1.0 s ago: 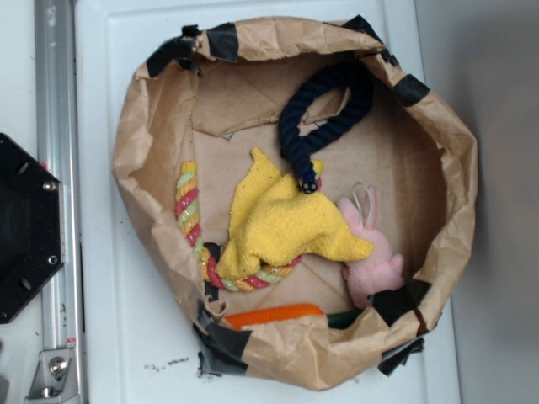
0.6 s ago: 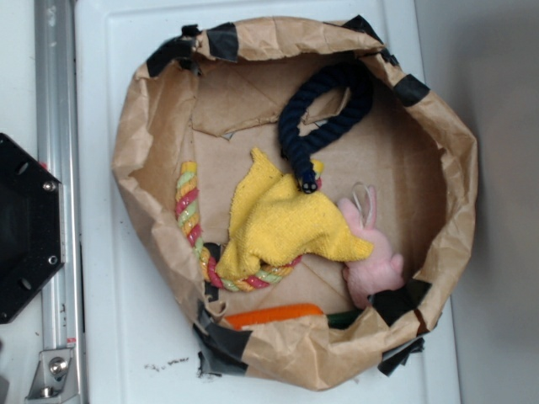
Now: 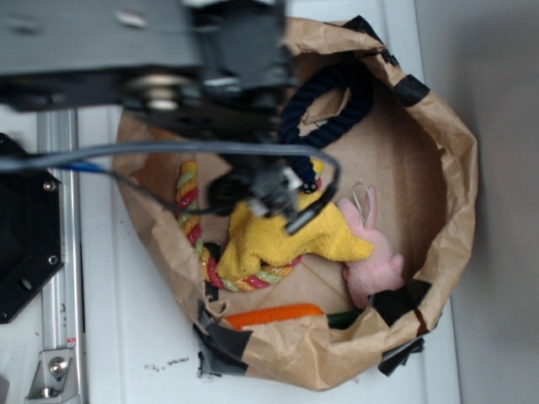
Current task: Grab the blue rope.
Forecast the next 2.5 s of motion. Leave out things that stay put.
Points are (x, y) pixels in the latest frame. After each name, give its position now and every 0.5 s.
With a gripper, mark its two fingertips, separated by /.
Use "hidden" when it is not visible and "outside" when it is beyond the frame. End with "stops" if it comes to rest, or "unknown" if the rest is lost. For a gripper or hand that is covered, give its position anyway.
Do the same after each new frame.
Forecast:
dark blue rope: (323, 116) hidden hidden (330, 112) (336, 110) (339, 111)
black robot gripper: (224, 158)/(275, 189) (263, 161)/(330, 200) (263, 146)/(330, 189) (265, 136)/(311, 166) (279, 141)/(300, 155) (276, 143)/(298, 157)

